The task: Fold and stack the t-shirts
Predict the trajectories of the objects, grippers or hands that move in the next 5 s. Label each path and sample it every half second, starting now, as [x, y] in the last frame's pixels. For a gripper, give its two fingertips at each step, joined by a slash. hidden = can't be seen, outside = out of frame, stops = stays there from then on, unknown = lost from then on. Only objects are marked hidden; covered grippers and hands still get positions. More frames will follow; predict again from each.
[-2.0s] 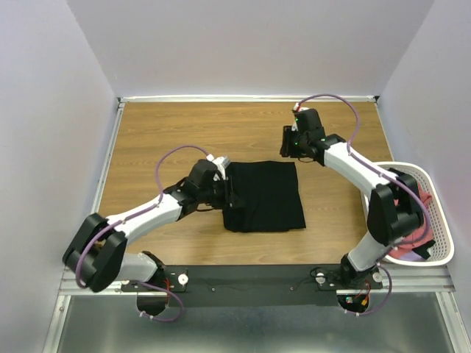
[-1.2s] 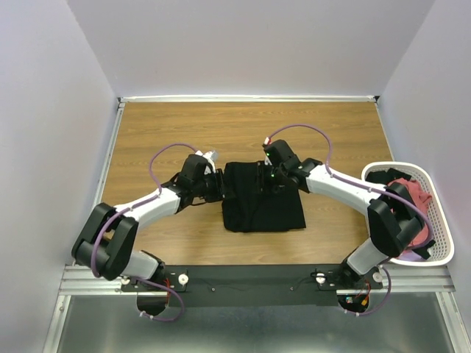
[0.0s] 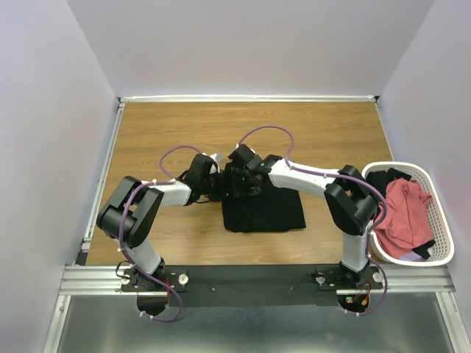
robot's right gripper: [235, 197]/[244, 196] [240, 197]/[240, 197] [244, 192]/[244, 192] [245, 190]/[245, 190] [240, 186]/[240, 186] [235, 187]/[235, 187] [238, 184]/[238, 184] [233, 184]/[233, 184] [230, 188]/[230, 188] [225, 187]/[225, 187] [224, 190]/[230, 189]

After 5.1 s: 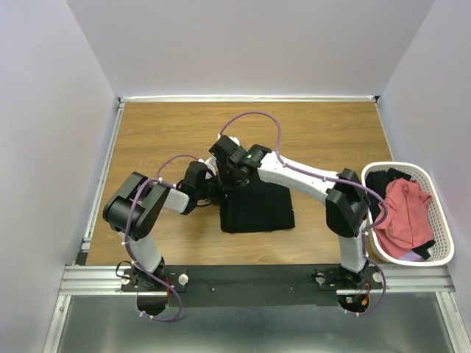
folded black t-shirt: [255, 198] [255, 198] [255, 198] [255, 198] [253, 201] [252, 202] [252, 202] [251, 191] [250, 181] stops
robot's left gripper: [239, 196]/[240, 196] [230, 192]/[235, 191] [204, 191]/[222, 184] [218, 215]/[235, 212] [228, 230]/[228, 230] [217, 235]/[230, 234] [228, 190]/[231, 189] [221, 168]/[222, 167] [212, 152]/[226, 148] [224, 194]/[226, 194] [216, 199]/[220, 197]
robot's right gripper: [224, 189]/[231, 187] [234, 181]/[244, 179] [261, 192]/[271, 189] [271, 201]/[279, 200] [284, 212]/[291, 213] [282, 200]/[288, 200] [265, 175]/[269, 176] [274, 161]/[276, 163] [276, 158]/[279, 159] [272, 196]/[275, 198] [288, 201]/[290, 203]

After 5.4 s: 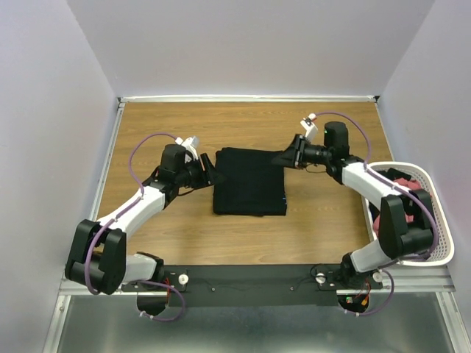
robot's left gripper: [215, 180]/[225, 178] [210, 187]/[220, 185] [220, 191]/[227, 189] [222, 197]/[225, 197] [219, 199]/[221, 199] [223, 168]/[226, 167] [196, 148]/[214, 144] [210, 190]/[222, 188] [219, 190]/[224, 189] [191, 173]/[211, 170] [159, 168]/[181, 162]
robot's right gripper: [272, 162]/[274, 163] [261, 180]/[262, 182] [263, 175]/[265, 176] [265, 186]/[267, 187] [264, 208]/[267, 210] [234, 222]/[237, 222] [239, 188]/[247, 187] [282, 189]/[290, 190] [288, 206]/[291, 206] [282, 180]/[293, 181] [280, 177]/[290, 178]

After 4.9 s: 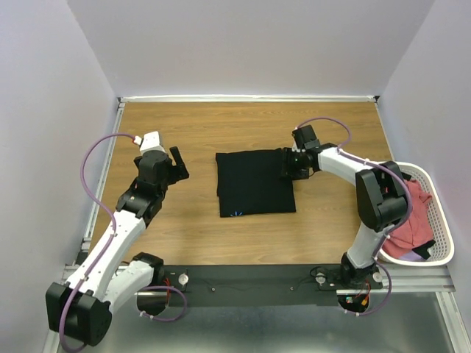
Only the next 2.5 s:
folded black t-shirt: [255, 183] [272, 174] [321, 145] [351, 131] [358, 129] [358, 129]
robot's left gripper: [161, 169]/[182, 163] [159, 168]/[181, 162] [158, 169]/[180, 163] [160, 173]/[182, 167] [160, 172]/[181, 166] [144, 162]/[166, 154]
robot's right gripper: [280, 177]/[291, 178] [299, 163]/[299, 163] [349, 125]/[349, 125] [382, 118]/[382, 118] [381, 112]/[399, 112] [399, 67]/[429, 78]

